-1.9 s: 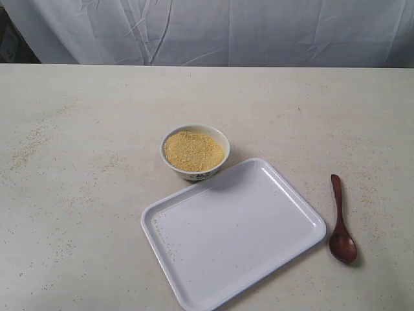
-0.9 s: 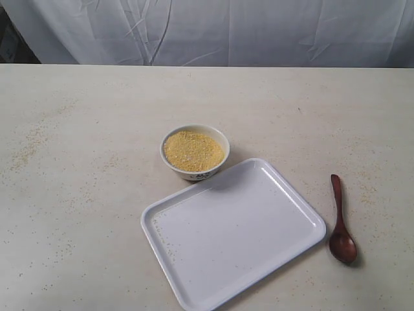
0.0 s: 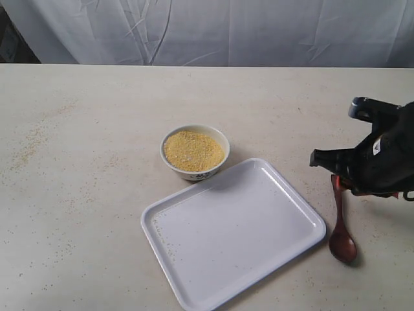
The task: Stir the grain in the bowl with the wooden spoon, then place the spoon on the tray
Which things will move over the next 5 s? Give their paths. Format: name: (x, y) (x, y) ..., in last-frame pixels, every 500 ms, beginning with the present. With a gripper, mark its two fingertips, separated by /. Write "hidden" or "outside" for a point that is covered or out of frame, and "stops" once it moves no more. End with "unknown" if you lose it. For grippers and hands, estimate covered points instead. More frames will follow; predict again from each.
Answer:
dark wooden spoon: (342, 228) (340, 225) (297, 155) (224, 118) (204, 132) (206, 138) (208, 139) (208, 139) (208, 139) (205, 138) (191, 133)
robot's right gripper: (339, 184)/(357, 188) (332, 196)/(340, 198) (317, 103)/(325, 106) (225, 88)/(231, 93) (217, 107)/(222, 112) (213, 113)/(226, 124) (230, 102)/(248, 107) (267, 57)/(267, 57) (240, 96)/(247, 113) (218, 100)/(225, 113) (218, 90)/(219, 93)

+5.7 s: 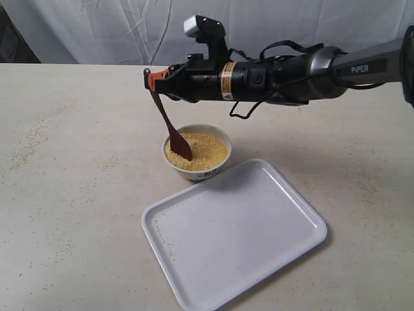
dark wooden spoon: (171, 126) (197, 119) (214, 121) (213, 122) (188, 126) (203, 89) (204, 95) (206, 101) (207, 107) (209, 107) (241, 106)
white bowl of yellow grain: (197, 152) (212, 141) stops
robot's right gripper: (148, 81)/(151, 80) (168, 80)/(172, 79) (182, 85)/(185, 84) (186, 87)/(190, 86) (155, 87)/(159, 85) (171, 47)/(175, 46) (168, 73)/(172, 72) (177, 91)/(181, 90) (172, 72)/(176, 70) (166, 70)/(170, 69) (216, 45)/(220, 43)

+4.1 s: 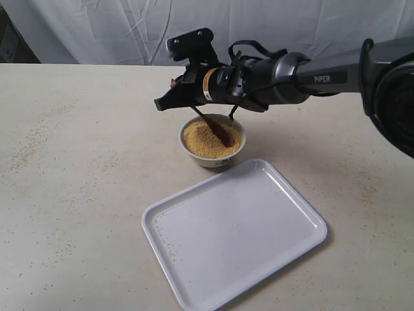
dark wooden spoon: (210, 122) (208, 102) (255, 109) (237, 205) (225, 235) stops
robot's right gripper: (175, 89)/(178, 87) (170, 61)/(174, 60) (219, 67)/(223, 65) (164, 196)/(167, 193) (161, 218)/(175, 208) (281, 164)/(281, 164) (406, 154)/(407, 154) outside outside outside outside

